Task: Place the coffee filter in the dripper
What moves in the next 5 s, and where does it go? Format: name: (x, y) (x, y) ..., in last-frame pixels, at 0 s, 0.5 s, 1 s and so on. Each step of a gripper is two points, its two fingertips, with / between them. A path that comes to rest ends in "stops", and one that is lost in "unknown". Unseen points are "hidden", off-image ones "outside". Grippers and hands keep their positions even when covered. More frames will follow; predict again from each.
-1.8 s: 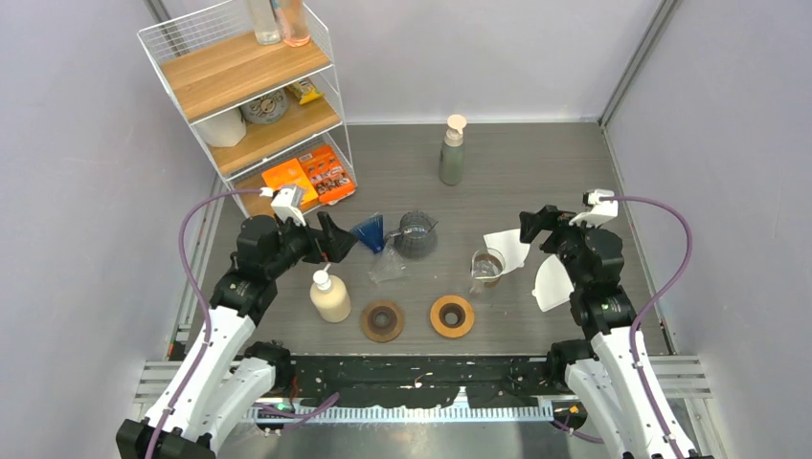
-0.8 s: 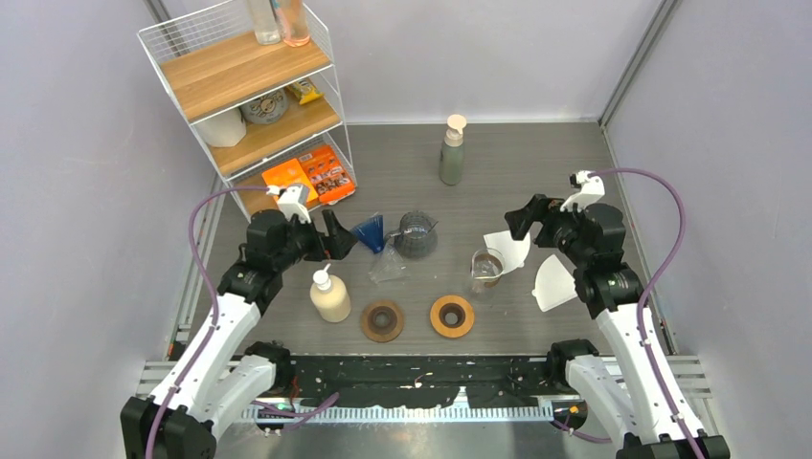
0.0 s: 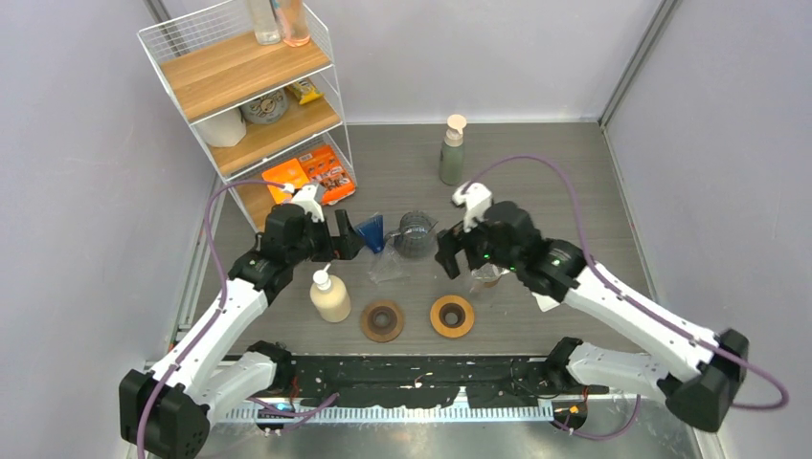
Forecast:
light wooden ring: (452, 316) (452, 316) (452, 316) (451, 315) (453, 307) (468, 265) (481, 243) (487, 254) stops
robot's left gripper: (330, 242)/(362, 241) (322, 243)/(356, 242) (320, 243)/(354, 242) (319, 245)/(353, 244) (315, 243)/(350, 242) (311, 243)/(346, 241) stops
robot's right gripper: (437, 257)/(468, 234) (422, 303)/(441, 270) (428, 326)/(447, 305) (432, 329)/(447, 314) (436, 328)/(446, 318) (412, 284)/(423, 274) (457, 247)/(471, 241) (463, 259)/(477, 254) (468, 265)/(482, 259) (466, 266)/(484, 259) (461, 266)/(489, 255)

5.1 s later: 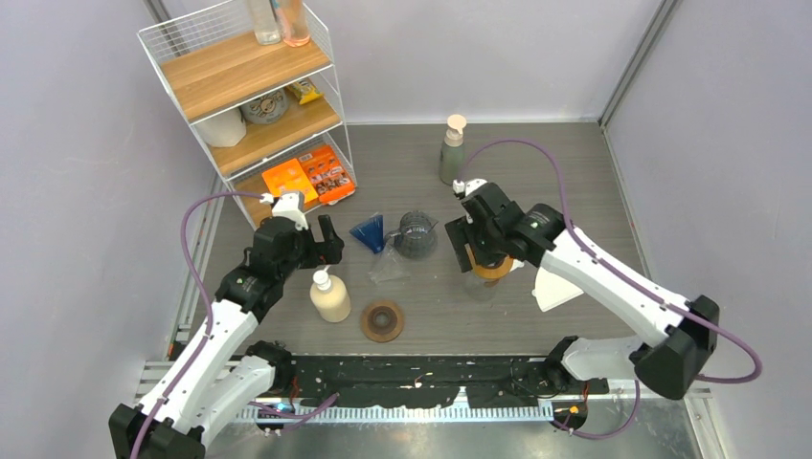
clear glass dripper: (387, 265) (387, 265) (387, 265) (387, 265) (387, 265) (386, 266) (384, 265) (403, 246) (470, 241) (491, 245) (490, 249)
robot's right gripper: (461, 262)/(491, 248) (454, 249)/(488, 231) (408, 265)/(434, 243) (383, 271)/(405, 253) (374, 271)/(390, 259) (373, 270)/(386, 262) (375, 269)/(378, 267) (388, 256)/(390, 254) (479, 236)/(482, 235) (489, 243)/(492, 242) (484, 251)/(487, 250)

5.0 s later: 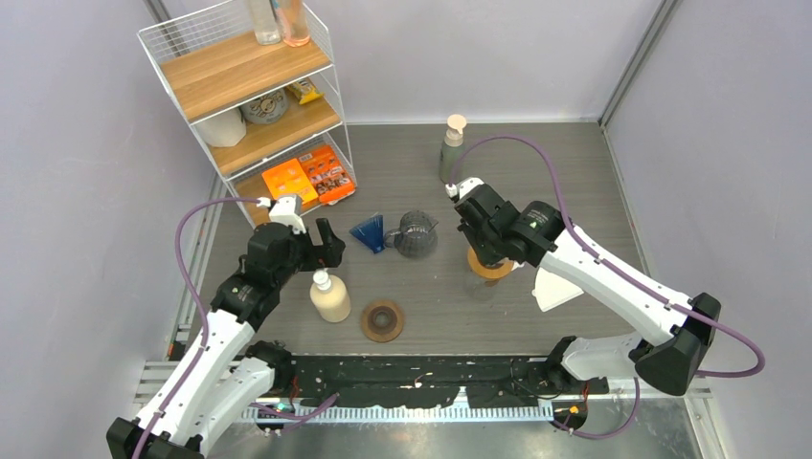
robot's left gripper: (307, 244)/(342, 242) (308, 244)/(343, 242) (308, 243)/(343, 242) (314, 225)/(348, 223) (383, 208)/(414, 211) (449, 210)/(478, 216) (468, 226)/(491, 232) (477, 232)/(490, 236) (480, 239)/(485, 241) stops
robot's right gripper: (484, 251)/(487, 250) (472, 258)/(487, 249) (465, 256)/(493, 240) (479, 233)/(520, 220) (509, 233)/(548, 238) (505, 240)/(524, 244) (502, 242)/(514, 244) (503, 243)/(512, 244) (504, 247)/(509, 248) stops

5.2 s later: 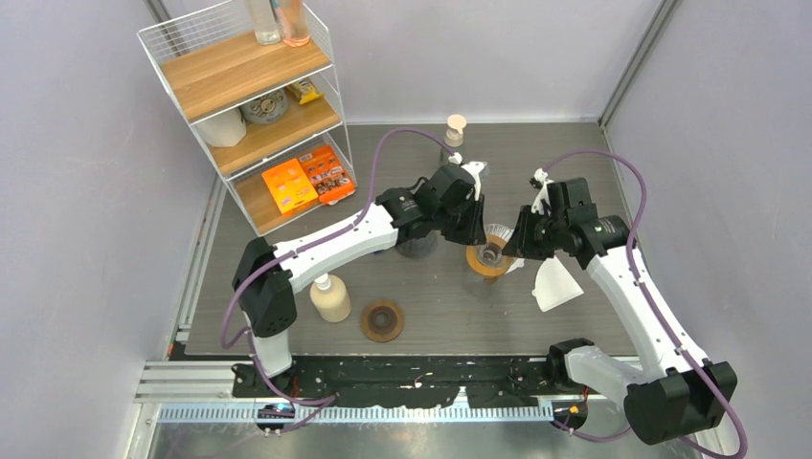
robot's left gripper: (481, 241)/(484, 242) (480, 241)/(483, 242) (478, 242)/(481, 243) (479, 242)/(482, 243) (479, 242)/(482, 242) (480, 247)/(487, 248) (467, 240)/(498, 251) (413, 201)/(451, 219) (341, 224)/(377, 225) stops
robot's right gripper: (505, 253)/(508, 254) (505, 255)/(509, 255) (504, 255)/(508, 255) (504, 254)/(507, 254) (504, 251)/(508, 252) (506, 252)/(513, 253) (500, 239)/(521, 240) (523, 210)/(564, 212) (560, 218)/(599, 234) (556, 262)/(588, 283) (540, 273)/(571, 291)

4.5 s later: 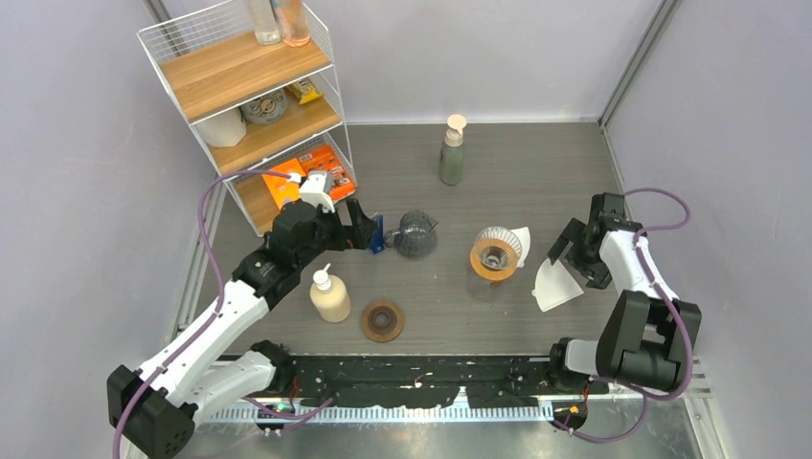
white paper coffee filter: (556, 284) (556, 284) (551, 279) (542, 260) (518, 230) (482, 229) (462, 231) (452, 233) (448, 232) (450, 225) (452, 219)
robot's left gripper: (340, 221)/(374, 222) (337, 222)/(372, 223) (337, 223)/(371, 224) (340, 225)/(374, 226) (357, 219)/(387, 229) (399, 206)/(415, 225) (432, 213)/(442, 230) (445, 214)/(453, 228) (431, 223)/(440, 242) (436, 223)/(444, 237) (441, 216)/(446, 227)
robot's right gripper: (555, 263)/(587, 284) (539, 273)/(571, 291) (545, 273)/(562, 282) (539, 259)/(546, 264) (513, 221)/(520, 224) (475, 228)/(478, 226) (455, 229)/(456, 227) (443, 232)/(444, 229) (446, 223)/(449, 220) (448, 217)/(449, 214) (447, 212)/(449, 209)

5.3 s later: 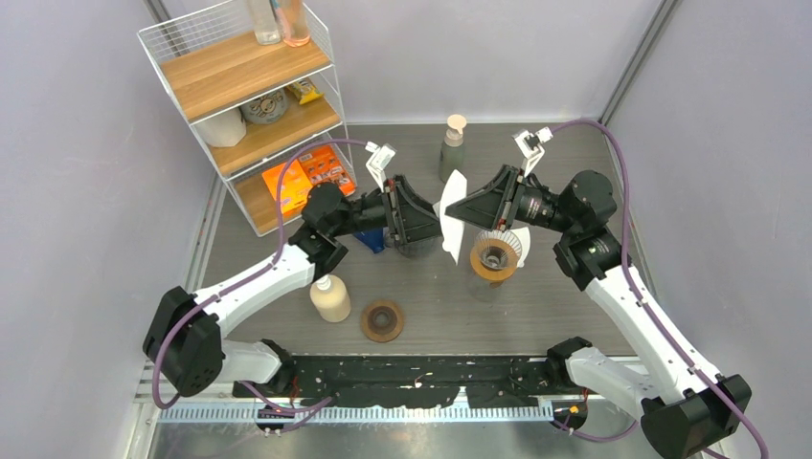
white paper coffee filter: (452, 216) (448, 216) (444, 212) (432, 204) (422, 199) stops
robot's left gripper: (451, 218)/(452, 227) (455, 220)/(454, 225) (454, 220)/(454, 220) (423, 210)/(423, 210) (417, 206)/(417, 206) stops
robot's right gripper: (447, 209)/(448, 206) (446, 209)/(446, 205) (447, 215)/(450, 204) (470, 218)/(490, 204) (449, 224)/(469, 215) (442, 221)/(460, 211) (442, 220)/(459, 211) (442, 211)/(457, 204) stops

